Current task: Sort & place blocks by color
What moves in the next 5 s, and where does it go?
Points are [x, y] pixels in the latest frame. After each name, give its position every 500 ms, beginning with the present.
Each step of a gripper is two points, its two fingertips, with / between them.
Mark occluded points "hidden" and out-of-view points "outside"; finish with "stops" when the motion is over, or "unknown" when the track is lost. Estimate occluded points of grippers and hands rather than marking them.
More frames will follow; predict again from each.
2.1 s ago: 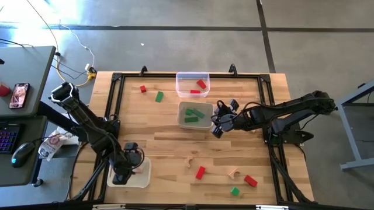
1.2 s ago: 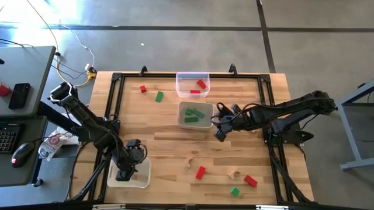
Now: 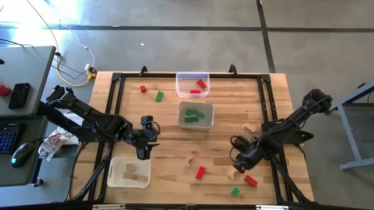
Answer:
red rectangular block: [251, 181] hidden hidden hidden hidden hidden hidden hidden [187, 139] [184, 133] [181, 126]
robot's left gripper: [160, 134]/[160, 143] [166, 130]/[165, 139] [168, 128]/[167, 137] [168, 127]/[167, 137] [168, 127]/[167, 136] [169, 127]/[168, 136] [172, 127]/[171, 136] [175, 126]/[174, 136] [176, 123]/[175, 133] [177, 117]/[177, 127] [180, 116]/[180, 126]
robot's right gripper: [237, 160]/[240, 156] [249, 177]/[253, 172] [250, 185]/[255, 178] [252, 187]/[257, 181] [254, 184]/[256, 182] [252, 184]/[254, 181] [244, 177]/[247, 174] [223, 157]/[224, 154] [205, 136]/[206, 132] [193, 127]/[193, 123] [189, 123]/[188, 120]

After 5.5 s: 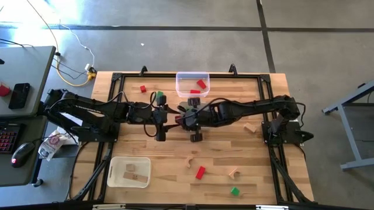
red rectangular block: [178, 120] [178, 118] [177, 109] [178, 95] [179, 85] [180, 83] [182, 86] [185, 91] stops
robot's left gripper: [181, 114]/[181, 124] [181, 116]/[181, 121] [179, 108]/[180, 112] [177, 90]/[178, 94] [180, 82]/[181, 85] [180, 81]/[181, 85] [181, 81]/[183, 86] [176, 77]/[180, 85] [167, 87]/[170, 95] [159, 110]/[160, 118] [156, 120]/[157, 128]
robot's right gripper: [183, 121]/[183, 117] [183, 120]/[183, 116] [186, 116]/[186, 107] [190, 115]/[191, 106] [190, 115]/[192, 106] [190, 115]/[191, 106] [189, 117]/[191, 108] [189, 119]/[191, 110] [189, 128]/[190, 119] [192, 141]/[190, 132] [195, 153]/[191, 145]

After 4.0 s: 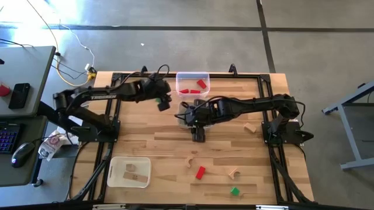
wooden arch block: [189, 162] [189, 162] [189, 162] hidden hidden hidden hidden hidden hidden [182, 126] [180, 123]
robot's left gripper: [167, 87]/[170, 95] [159, 110]/[160, 118] [156, 120]/[157, 128] [156, 123]/[157, 132] [156, 123]/[157, 132] [157, 123]/[158, 132] [157, 123]/[158, 132] [160, 123]/[161, 132] [171, 125]/[173, 133] [176, 124]/[178, 132] [177, 122]/[180, 130]
robot's right gripper: [189, 128]/[190, 119] [192, 141]/[190, 132] [195, 153]/[191, 145] [194, 161]/[190, 153] [192, 163]/[188, 156] [191, 163]/[187, 155] [191, 157]/[191, 156] [191, 148]/[191, 147] [189, 131]/[188, 130] [188, 122]/[188, 121] [184, 122]/[184, 121]

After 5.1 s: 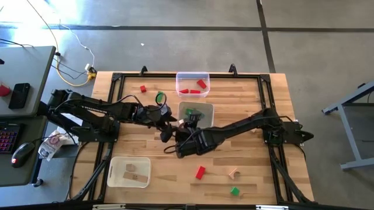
wooden arch block: [180, 123] [179, 121] [178, 120] [175, 122] [170, 125] hidden hidden hidden hidden hidden hidden
robot's left gripper: [177, 121]/[180, 128] [178, 118]/[181, 126] [179, 119]/[180, 124] [177, 121]/[178, 125] [171, 127]/[172, 132] [156, 146]/[156, 150] [139, 158]/[139, 163] [137, 162]/[137, 167] [138, 161]/[138, 169] [136, 162]/[136, 171] [140, 158]/[140, 168]
robot's right gripper: [184, 122]/[184, 121] [183, 119]/[183, 119] [182, 119]/[182, 118] [182, 125]/[182, 121] [183, 131]/[184, 124] [188, 131]/[189, 125] [193, 142]/[192, 135] [199, 159]/[196, 153] [203, 167]/[199, 161] [204, 170]/[200, 165] [204, 175]/[199, 170]

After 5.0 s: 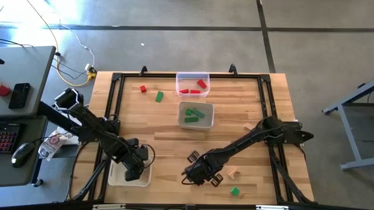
red rectangular block: hidden hidden hidden hidden hidden hidden hidden [194, 72] [195, 79] [196, 82] [202, 88]
robot's left gripper: [139, 158]/[139, 168] [140, 159]/[140, 168] [139, 163]/[139, 172] [145, 153]/[144, 162] [153, 127]/[154, 137] [157, 102]/[160, 111] [151, 82]/[158, 89] [153, 79]/[160, 84] [157, 84]/[164, 88] [158, 88]/[164, 91] [156, 90]/[163, 93]
robot's right gripper: [204, 174]/[199, 169] [204, 175]/[199, 171] [203, 173]/[199, 170] [200, 163]/[198, 160] [193, 142]/[191, 139] [191, 110]/[190, 106] [193, 82]/[193, 79] [195, 76]/[197, 74] [198, 84]/[199, 82] [198, 86]/[200, 83] [198, 87]/[202, 81]

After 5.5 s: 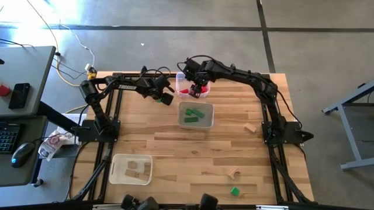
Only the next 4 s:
green rectangular block: [159, 97] [158, 97] hidden [177, 104] hidden hidden hidden hidden [195, 122]
robot's left gripper: [158, 95]/[164, 98] [160, 96]/[162, 98] [167, 100]/[169, 102] [176, 102]/[177, 105] [184, 108]/[185, 112] [186, 109]/[187, 113] [185, 107]/[187, 115] [183, 104]/[184, 112] [181, 106]/[182, 114]
robot's right gripper: [195, 88]/[198, 82] [199, 90]/[202, 82] [203, 97]/[206, 89] [201, 103]/[204, 94] [200, 110]/[203, 102] [199, 114]/[202, 106] [199, 116]/[202, 107] [218, 117]/[220, 109] [234, 128]/[238, 121]

